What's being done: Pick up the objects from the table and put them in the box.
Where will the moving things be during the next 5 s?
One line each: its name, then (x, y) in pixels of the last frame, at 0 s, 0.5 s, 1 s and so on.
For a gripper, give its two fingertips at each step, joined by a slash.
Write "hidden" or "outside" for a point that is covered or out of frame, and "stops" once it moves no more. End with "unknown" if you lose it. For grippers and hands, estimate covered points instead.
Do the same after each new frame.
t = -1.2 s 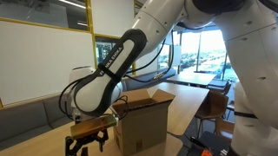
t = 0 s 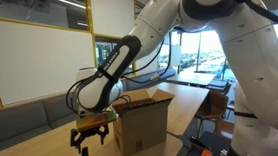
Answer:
white spray bottle with yellow label: (88, 154) (88, 154) (88, 154) (91, 154) (96, 154) (107, 147) (112, 129) (116, 110) (126, 90) (139, 75) (152, 75)
open cardboard box: (141, 121) (141, 121) (141, 121) (141, 121) (141, 121) (141, 121) (141, 120) (144, 119) (151, 116) (157, 113) (157, 113)
gripper: (101, 143)/(81, 152) (98, 148)/(76, 154) (97, 153)/outside outside (95, 153)/outside (109, 132)/(102, 134) (113, 112)/(107, 114) (114, 92)/(109, 95) (125, 72)/(120, 74) (139, 56)/(134, 57) (154, 56)/(149, 57)

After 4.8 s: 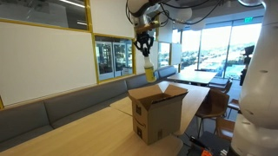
white spray bottle with yellow label: (149, 70) (156, 83) (156, 96) (156, 105) hidden hidden hidden hidden hidden hidden hidden
gripper: (149, 53)/(144, 55) (157, 67)/(153, 68) (158, 86)/(154, 88) (157, 97)/(153, 98) (160, 103)/(151, 105) (162, 104)/(150, 106) (162, 95)/(151, 98) (164, 76)/(152, 81) (175, 61)/(163, 68) (186, 54)/(174, 61) (189, 51)/(178, 54)

